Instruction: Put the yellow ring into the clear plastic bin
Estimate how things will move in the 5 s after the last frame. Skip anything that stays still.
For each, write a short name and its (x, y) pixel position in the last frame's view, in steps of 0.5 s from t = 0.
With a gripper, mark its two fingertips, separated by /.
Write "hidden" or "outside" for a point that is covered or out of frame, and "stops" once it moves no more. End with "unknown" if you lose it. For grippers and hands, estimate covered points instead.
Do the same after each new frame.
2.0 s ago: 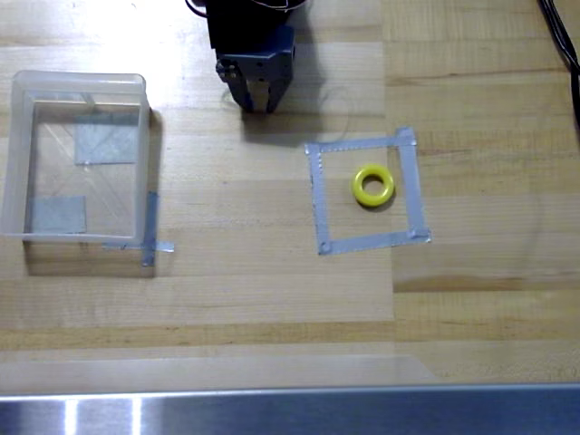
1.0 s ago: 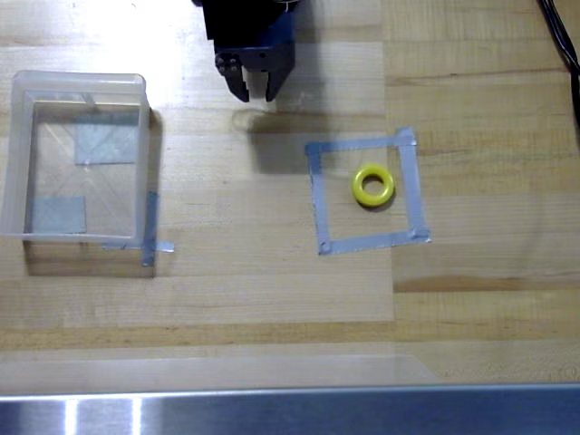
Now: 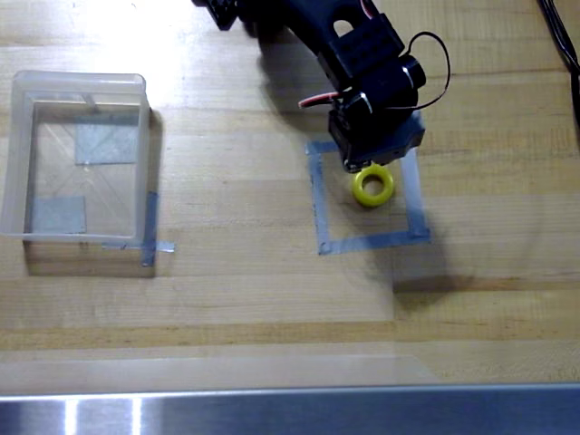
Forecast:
yellow ring: (372, 185) (372, 185) (372, 185) (372, 185) (368, 178) (367, 176) (357, 167) (344, 157) (196, 134) (106, 136) (86, 149)
gripper: (376, 164)/(362, 167) (362, 174)/(325, 182) (366, 177)/(327, 185) (374, 195)/(336, 202) (361, 179)/(325, 185) (357, 176)/(321, 182) (357, 174)/(352, 175) (334, 163)/(329, 164) (179, 144)/(174, 143) (81, 130)/(77, 126) (71, 167)/(67, 163)

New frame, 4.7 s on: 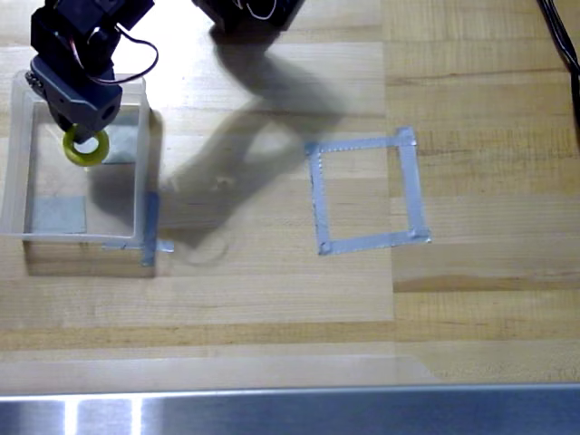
yellow ring: (86, 144) (85, 153) (84, 162) (83, 170) stops
gripper: (79, 146)/(75, 142) (78, 171)/(74, 167) (77, 172)/(61, 158) (86, 166)/(54, 143) (225, 132)/(211, 130) (264, 106)/(253, 106) (266, 113)/(254, 112) (264, 107)/(253, 107) stops

